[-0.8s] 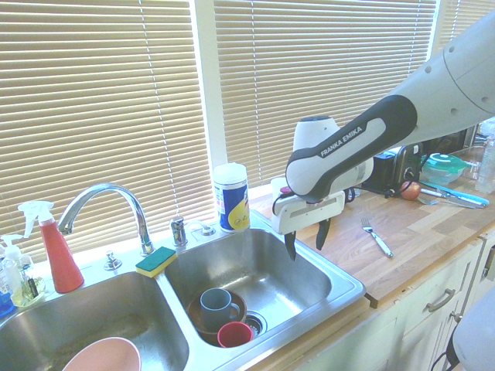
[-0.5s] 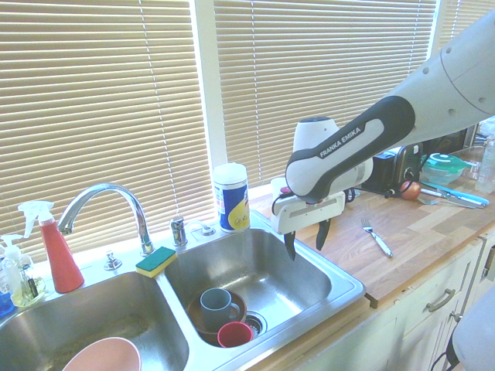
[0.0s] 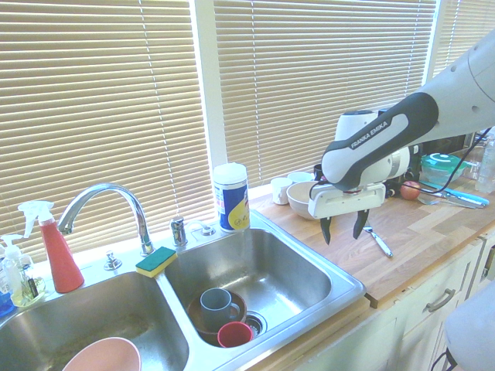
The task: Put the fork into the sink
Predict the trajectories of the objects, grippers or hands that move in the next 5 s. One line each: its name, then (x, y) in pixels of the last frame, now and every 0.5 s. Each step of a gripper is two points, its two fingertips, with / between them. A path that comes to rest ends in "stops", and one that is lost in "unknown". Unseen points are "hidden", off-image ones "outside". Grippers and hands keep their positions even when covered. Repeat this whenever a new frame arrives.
silver fork: (377, 238) (377, 238) (377, 238) (376, 239) (375, 239) (370, 240) (367, 229) (343, 195) (274, 212) (246, 258) (246, 285)
Franka robot gripper: (328, 244)/(355, 239) (367, 246)/(394, 243) (368, 247)/(392, 244) (367, 247)/(387, 245) (367, 248)/(382, 247) (370, 249)/(378, 248) (369, 237)/(375, 236) (345, 202)/(351, 202) (276, 218)/(282, 217) (247, 265)/(253, 263) (247, 291)/(253, 289)

